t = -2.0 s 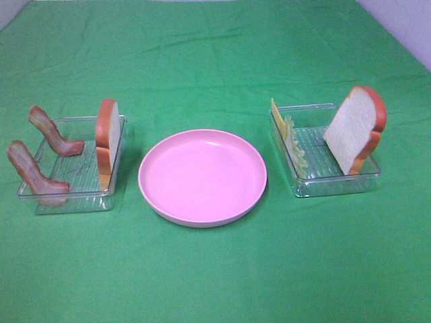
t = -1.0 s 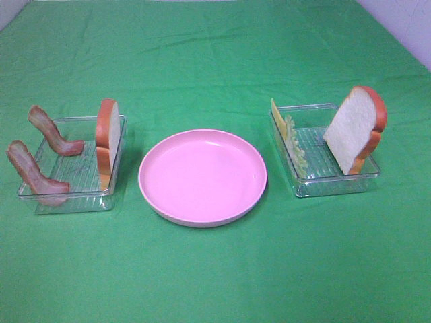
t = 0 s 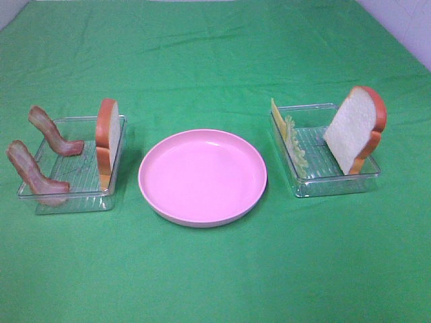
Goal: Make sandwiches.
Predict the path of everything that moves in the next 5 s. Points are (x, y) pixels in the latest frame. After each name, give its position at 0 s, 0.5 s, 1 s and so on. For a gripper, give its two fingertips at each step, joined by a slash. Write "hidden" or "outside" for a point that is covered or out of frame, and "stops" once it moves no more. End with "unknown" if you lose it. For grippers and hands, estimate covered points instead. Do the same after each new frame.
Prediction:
left gripper: outside outside outside outside outside outside (32, 113)/(99, 114) (69, 130)/(127, 132) (76, 129)/(122, 133) (81, 127)/(113, 133) (93, 120)/(115, 127)

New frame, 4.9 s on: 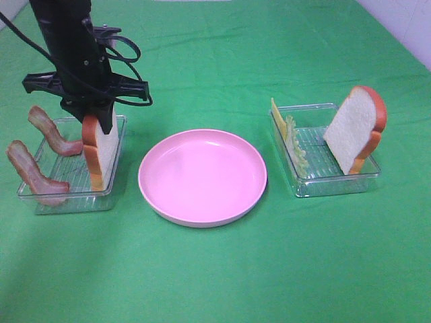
white bread slice: (100, 145) (137, 124) (176, 119) (210, 150) (217, 156) (220, 161) (215, 165) (206, 176) stops
left gripper: (85, 125)/(107, 133) (114, 105)/(137, 110) (146, 101)/(170, 102) (180, 135)/(203, 134) (188, 140)/(211, 140) (189, 145)/(216, 144) (180, 147)/(214, 142) (162, 139)/(200, 132) (98, 75)/(145, 75) (17, 17)/(63, 22) outside

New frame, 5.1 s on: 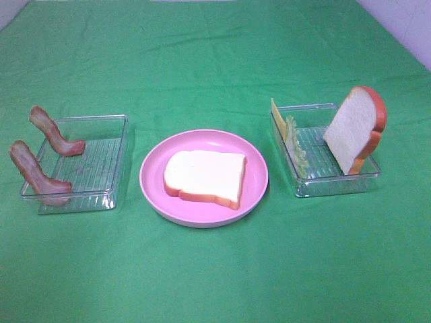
green lettuce leaf: (296, 147) (296, 147) (296, 147) (296, 147) (296, 147) (296, 147) (296, 147) (296, 147) (296, 147) (296, 147) (302, 123)
right gripper: outside outside outside outside outside (396, 131)/(430, 140) (369, 109)/(409, 117) (337, 91)/(381, 99) (313, 118)/(349, 121) (288, 144)/(316, 144) (293, 124)/(312, 124)

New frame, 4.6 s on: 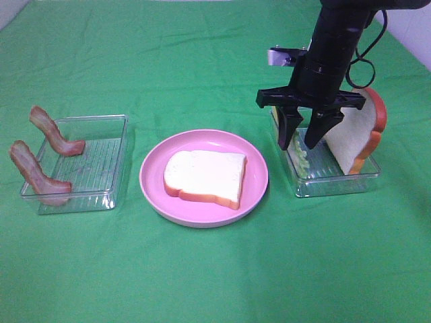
green lettuce leaf: (296, 147) (303, 118) (311, 88) (271, 82) (202, 99) (163, 137) (173, 165) (195, 171) (201, 174) stops
right gripper: (284, 149)/(310, 148) (296, 117)/(313, 118) (308, 85)/(316, 87) (271, 75)/(276, 80) (204, 88)/(208, 95) (163, 127)/(167, 133) (173, 155)/(184, 159) (198, 162)/(226, 160) (205, 162)/(243, 165) (229, 117)/(273, 114) outside

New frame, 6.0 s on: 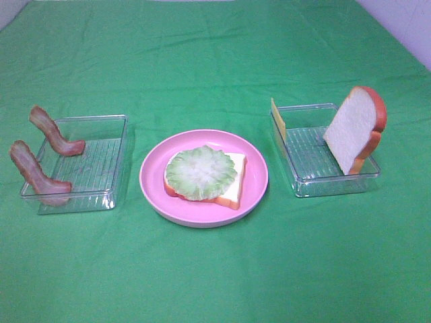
bacon strip: (37, 176) (37, 176) (37, 176) (37, 176) (37, 176) (37, 176) (37, 176) (39, 176) (44, 175) (76, 116) (133, 123)
left gripper: outside outside outside outside (0, 150)/(19, 152) (0, 146)/(19, 147) (1, 168)/(38, 169) (13, 167)/(31, 167) (28, 161)/(34, 161) (66, 96)/(73, 93) (123, 108)/(130, 104)

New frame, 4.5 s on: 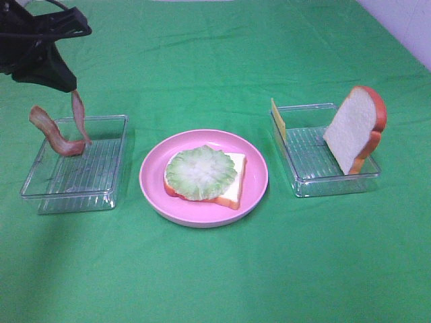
bacon strip: (78, 112) (137, 124) (195, 136) (249, 148) (231, 155) (214, 161) (207, 165) (205, 167) stops
left gripper: (69, 92)/(75, 89) (127, 109)/(134, 106) (186, 126)/(192, 122) (238, 142)/(245, 138) (210, 147)/(226, 143) (182, 152)/(206, 147) (131, 143)/(166, 137) (69, 127)/(114, 120) (17, 108)/(64, 101) (0, 96)/(36, 93) (0, 109)/(42, 106)

